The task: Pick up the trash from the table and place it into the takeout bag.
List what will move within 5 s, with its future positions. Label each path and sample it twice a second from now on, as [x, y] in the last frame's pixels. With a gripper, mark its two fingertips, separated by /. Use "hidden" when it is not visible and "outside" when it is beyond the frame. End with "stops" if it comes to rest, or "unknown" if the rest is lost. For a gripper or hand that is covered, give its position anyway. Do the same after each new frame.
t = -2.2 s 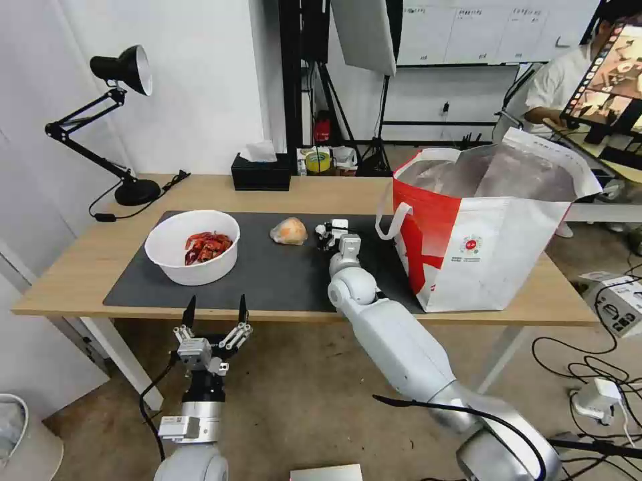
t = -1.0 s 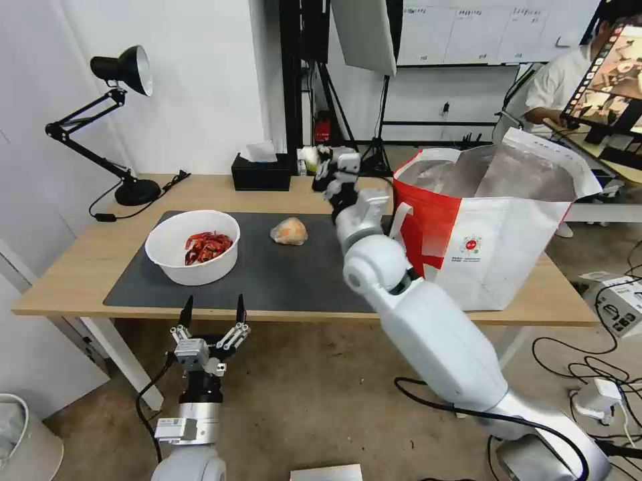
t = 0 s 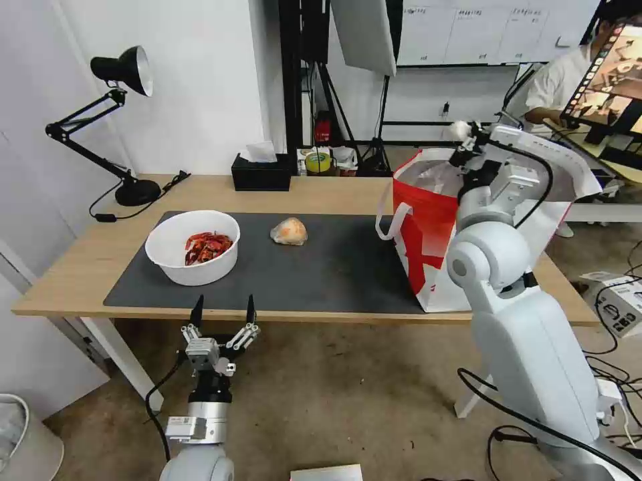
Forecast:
crumpled white tissue: [460, 130] [470, 155] hidden hidden hidden hidden hidden hidden hidden hidden hidden
robot's right gripper: [478, 124]/[478, 124] [487, 148]/[487, 148] [494, 151]/[480, 147] [514, 153]/[469, 142] [497, 129]/[440, 122] [493, 175]/[433, 179] [487, 234]/[431, 237] [472, 266]/[419, 267] [463, 284]/[411, 286] [453, 295]/[402, 298] [429, 287]/[379, 294]

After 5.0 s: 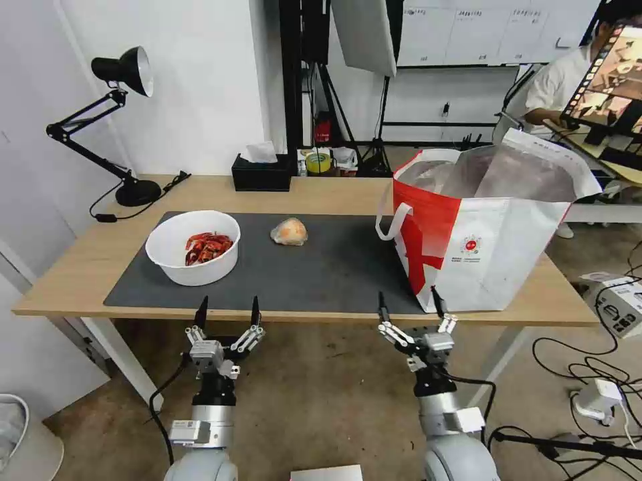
robot's left gripper: [206, 300]/[257, 299] [205, 300]/[256, 299] [205, 301]/[255, 299] [200, 301]/[251, 298] [199, 301]/[250, 298] [197, 301]/[248, 298] stops
robot's right gripper: [429, 287]/[379, 294] [396, 268]/[352, 276] [376, 244]/[335, 252] [359, 232]/[321, 239] [346, 223]/[310, 229] [330, 217]/[295, 223] [320, 216]/[285, 220] [316, 219]/[283, 221] [312, 224]/[280, 227] [311, 224]/[280, 227] [299, 227]/[284, 229]

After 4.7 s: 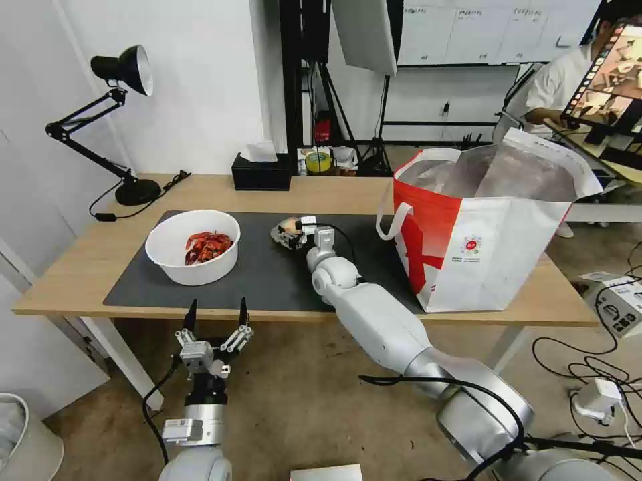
orange-stained plastic glove: [289, 232] [287, 229] [288, 227] [282, 223] [279, 211] [279, 194] [280, 177] [317, 156] [367, 140] [431, 132] [499, 128]
robot's right gripper: [305, 225]/[280, 228] [295, 227]/[288, 228] [293, 227]/[291, 227] [288, 219]/[287, 219] [281, 210]/[280, 210] [275, 194]/[274, 195] [288, 176]/[286, 176] [329, 155]/[328, 155] [377, 132]/[376, 132] [453, 123]/[451, 123] [510, 124]/[509, 124]

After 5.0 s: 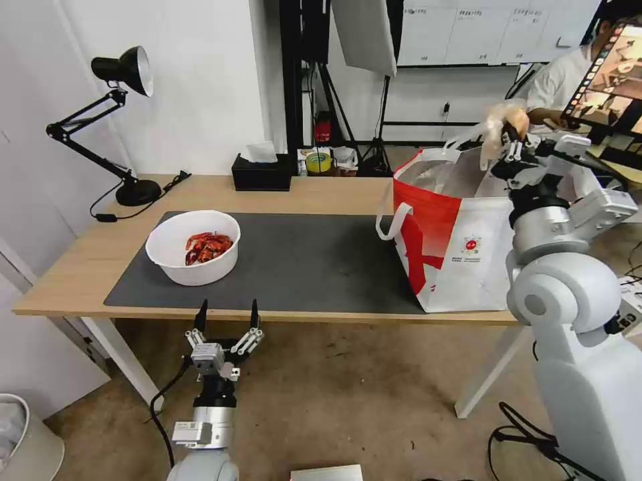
orange-stained plastic glove: [499, 128] [499, 141] [499, 154] hidden hidden hidden hidden hidden hidden hidden hidden
robot's right gripper: [510, 124]/[509, 124] [515, 143]/[514, 142] [510, 150]/[509, 150] [517, 150]/[502, 146] [532, 157]/[489, 142] [537, 145]/[484, 130] [516, 142]/[459, 141] [505, 194]/[450, 194] [484, 230]/[432, 232] [462, 268]/[413, 268] [464, 291]/[415, 291]

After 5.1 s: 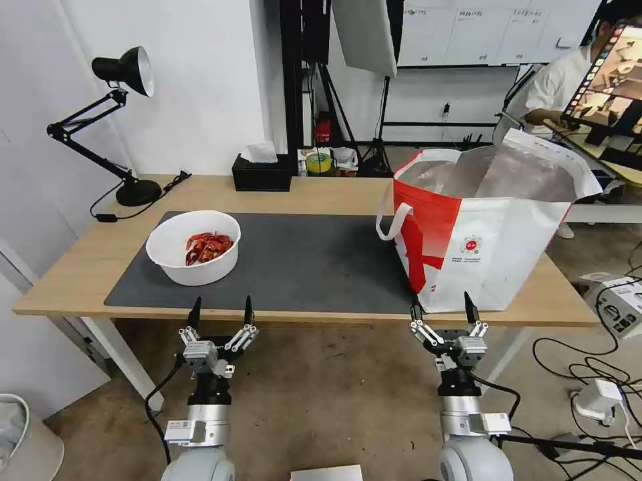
robot's left gripper: [199, 301]/[250, 298] [199, 299]/[250, 296] [190, 288]/[241, 285] [182, 273]/[234, 270] [168, 259]/[219, 254] [148, 234]/[198, 227] [139, 223]/[187, 214] [133, 214]/[178, 204] [135, 216]/[179, 208] [131, 224]/[175, 216] [132, 235]/[175, 227]

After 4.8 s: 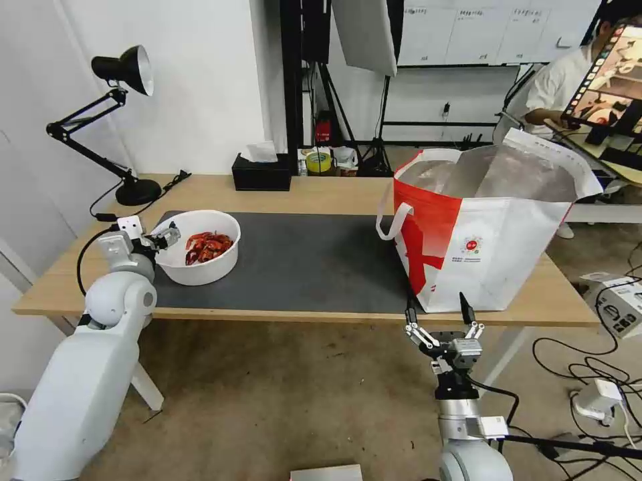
white bowl of crayfish shells: [193, 247] [193, 247] [193, 247] [193, 247] [195, 244] [198, 240] [201, 236] [212, 218] [229, 191] [253, 167] [290, 147]
robot's left gripper: [130, 230]/[174, 222] [132, 237]/[175, 229] [131, 241]/[174, 234] [134, 243]/[172, 237] [148, 241]/[161, 238] [157, 239]/[157, 239] [157, 216]/[157, 216] [163, 199]/[163, 199] [173, 174]/[173, 174] [204, 134]/[205, 134] [238, 109]/[238, 109]

